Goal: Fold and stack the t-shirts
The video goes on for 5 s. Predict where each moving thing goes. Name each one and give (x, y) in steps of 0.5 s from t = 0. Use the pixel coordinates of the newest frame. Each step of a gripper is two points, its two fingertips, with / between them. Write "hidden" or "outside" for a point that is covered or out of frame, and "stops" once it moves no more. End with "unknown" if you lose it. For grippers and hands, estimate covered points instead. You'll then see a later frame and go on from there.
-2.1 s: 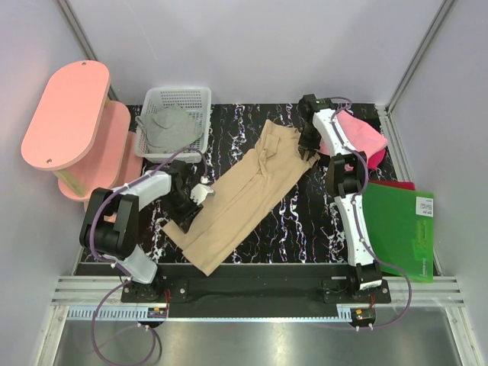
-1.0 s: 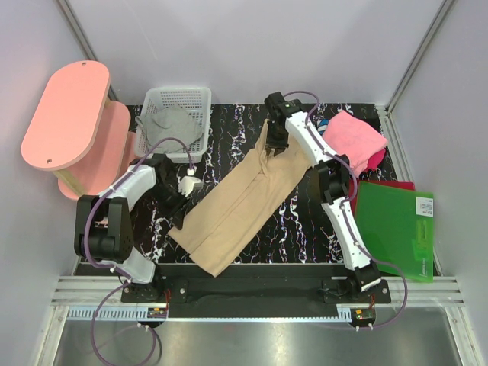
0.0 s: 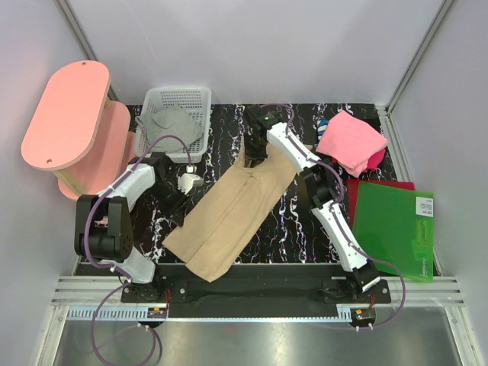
tan t-shirt: (237, 201) (237, 201) (237, 201) (236, 202) (236, 202) (236, 202) (238, 201) (245, 193) stops
robot's left gripper: (179, 222)/(183, 225) (179, 224)/(183, 227) (179, 226)/(182, 228) (179, 226)/(183, 229) (180, 226)/(183, 229) (181, 228)/(184, 231) (182, 230)/(186, 234) (193, 237)/(196, 241) (203, 223)/(206, 227) (152, 199)/(158, 202) (140, 211)/(146, 212)
robot's right gripper: (246, 167)/(251, 167) (276, 147)/(281, 148) (266, 157)/(271, 158) (250, 164)/(254, 164) (248, 164)/(252, 165) (279, 149)/(286, 150) (289, 161)/(295, 162) (287, 145)/(292, 148) (277, 137)/(290, 141) (223, 176)/(244, 161) (217, 266)/(225, 244)

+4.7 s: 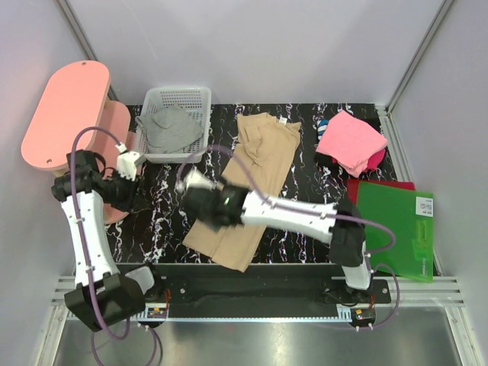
robot's left gripper: (142, 203)/(148, 205) (140, 212)/(146, 213) (142, 212)/(147, 213) (142, 212)/(148, 213) (143, 212)/(148, 213) (142, 212)/(148, 213) (143, 213)/(149, 214) (143, 213)/(148, 215) (142, 213)/(148, 215) (142, 208)/(148, 210) (141, 206)/(147, 208)
robot's right gripper: (219, 216)/(236, 196) (216, 268)/(224, 247) (212, 273)/(219, 253) (213, 263)/(220, 247) (214, 264)/(221, 251) (216, 263)/(220, 254) (216, 263)/(220, 252) (216, 262)/(218, 254) (217, 261)/(217, 261) (219, 253)/(219, 253) (216, 261)/(216, 261)

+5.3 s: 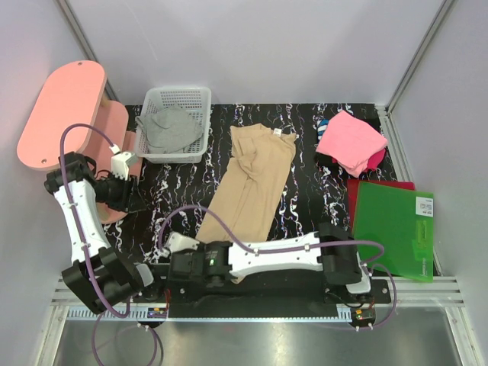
tan t-shirt: (244, 201) (252, 184) (256, 174) stops
robot's left gripper: (140, 204)/(146, 206) (138, 202)/(144, 205) (163, 202)/(168, 207) (197, 215)/(201, 220) (215, 194)/(220, 197) (214, 202)/(219, 204) (214, 202)/(219, 205) (220, 207)/(224, 211) stops
robot's right gripper: (216, 255)/(216, 255) (252, 173)/(252, 173) (247, 170)/(266, 158) (265, 170)/(289, 165) (243, 202)/(265, 194) (237, 186)/(259, 180) (246, 181)/(264, 177) (256, 178)/(273, 175) (274, 169)/(292, 166) (299, 158)/(318, 157) (254, 173)/(275, 171)

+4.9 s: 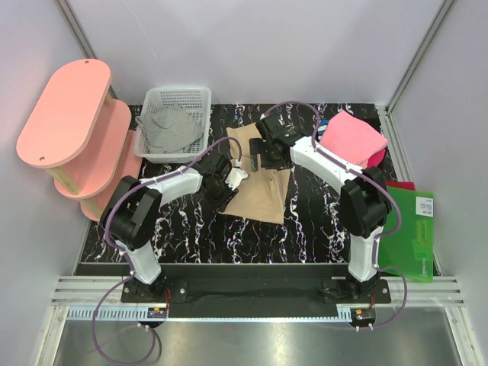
tan t-shirt: (257, 174) (257, 173) (256, 175) (252, 180) (248, 186) (247, 188) (247, 188) (247, 188) (247, 188) (245, 196) (239, 209)
robot's left gripper: (220, 207)/(224, 212) (220, 207)/(224, 212) (220, 207)/(224, 212) (220, 208)/(223, 213) (207, 223)/(210, 228) (201, 214)/(210, 226) (200, 223)/(208, 234) (201, 224)/(210, 234) (209, 228)/(209, 228) (204, 228)/(204, 228) (187, 240)/(187, 241)
robot's right gripper: (256, 170)/(277, 169) (264, 179)/(285, 176) (286, 179)/(306, 178) (284, 173)/(305, 173) (266, 205)/(288, 207) (263, 236)/(280, 238) (264, 235)/(271, 236) (264, 235)/(269, 236) (267, 236)/(267, 236) (267, 241)/(267, 241) (262, 263)/(262, 263)

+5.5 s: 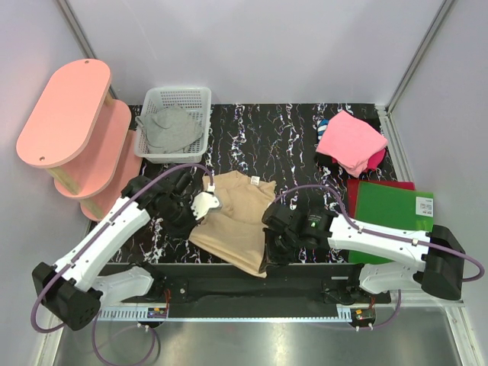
tan t-shirt: (234, 222) (236, 216) (237, 210) (238, 204) (240, 195) (241, 188) (240, 202) (240, 209) (243, 194) (243, 190) (242, 189)
robot's left gripper: (187, 237)/(187, 238) (189, 231)/(189, 231) (195, 216)/(195, 216) (201, 195)/(202, 195) (210, 179)/(210, 179) (205, 179)/(205, 179) (190, 219)/(190, 219) (192, 224)/(192, 224) (212, 182)/(212, 182) (200, 157)/(205, 162) (215, 197)/(219, 203)
robot's right gripper: (262, 271)/(262, 271) (263, 255)/(263, 255) (267, 234)/(267, 234) (267, 216)/(267, 216) (270, 205)/(270, 205) (268, 196)/(268, 196) (264, 238)/(264, 238) (269, 237)/(269, 237) (275, 201)/(275, 201) (274, 175)/(282, 180) (278, 170)/(285, 172)

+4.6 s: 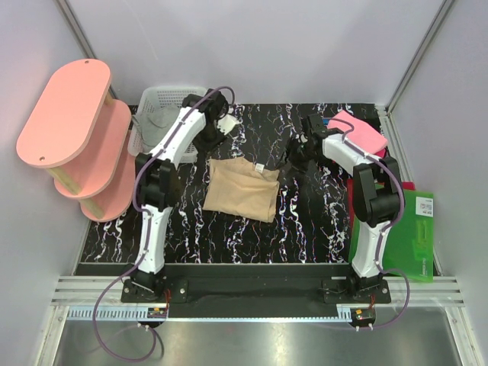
tan t-shirt: (242, 189) (242, 189) (243, 188) (245, 187) (247, 205) (246, 228) (246, 230) (246, 230) (246, 231) (246, 233) (243, 234)
robot's left gripper: (200, 153)/(206, 159) (215, 200)/(219, 205) (220, 202)/(224, 205) (217, 208)/(220, 210) (216, 191)/(219, 194) (215, 181)/(217, 184) (205, 202)/(207, 206) (217, 229)/(219, 232) (220, 232)/(222, 235) (226, 224)/(228, 226) (225, 220)/(227, 222)
robot's right gripper: (275, 170)/(285, 176) (271, 171)/(277, 173) (252, 192)/(256, 194) (263, 177)/(265, 179) (265, 207)/(265, 207) (254, 235)/(263, 237) (259, 213)/(269, 216) (278, 201)/(288, 207) (267, 210)/(274, 217) (255, 222)/(261, 227) (251, 229)/(256, 234)

